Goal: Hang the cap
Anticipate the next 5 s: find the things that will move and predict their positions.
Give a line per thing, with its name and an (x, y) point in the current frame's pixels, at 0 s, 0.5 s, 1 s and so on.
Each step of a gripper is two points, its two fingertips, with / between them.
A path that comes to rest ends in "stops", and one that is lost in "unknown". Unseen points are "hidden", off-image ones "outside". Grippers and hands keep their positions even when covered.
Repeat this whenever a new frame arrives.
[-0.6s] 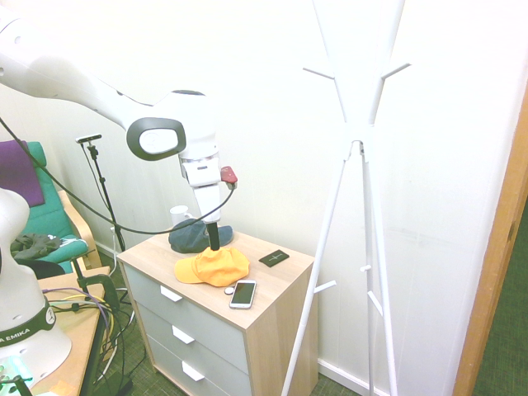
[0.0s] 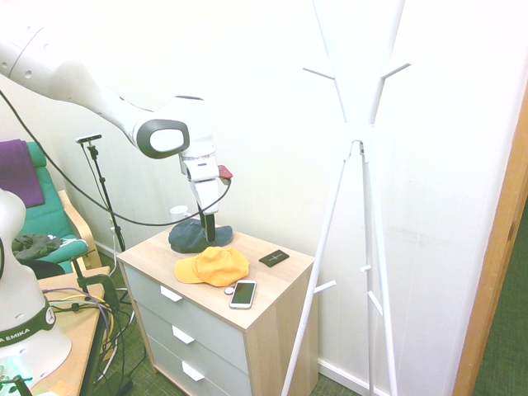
yellow baseball cap: (214, 267) (214, 267) (214, 267) (214, 267) (214, 267) (215, 268) (222, 263) (235, 243) (253, 219) (259, 182) (260, 134)
gripper: (211, 238)/(205, 225) (221, 242)/(213, 232) (227, 249)/(218, 239) (228, 254)/(219, 245) (229, 255)/(221, 247) (228, 254)/(224, 250) (229, 250)/(228, 249) (235, 220)/(235, 219) (249, 195)/(248, 195) (252, 150)/(252, 151) (252, 103)/(251, 105)

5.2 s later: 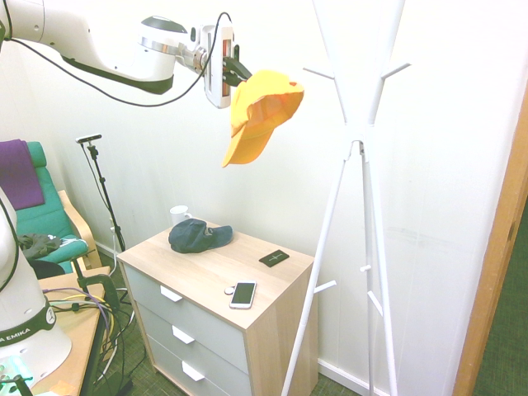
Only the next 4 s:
yellow baseball cap: (261, 115) (262, 74) (275, 88) (288, 102) (301, 116) (308, 120) (312, 126) (313, 130) (311, 130)
gripper: (252, 81)/(252, 83) (251, 41)/(251, 43) (280, 51)/(280, 53) (287, 78)/(287, 80) (290, 85)/(290, 87) (294, 81)/(293, 94) (301, 71)/(297, 101) (299, 71)/(293, 104) (288, 78)/(276, 95)

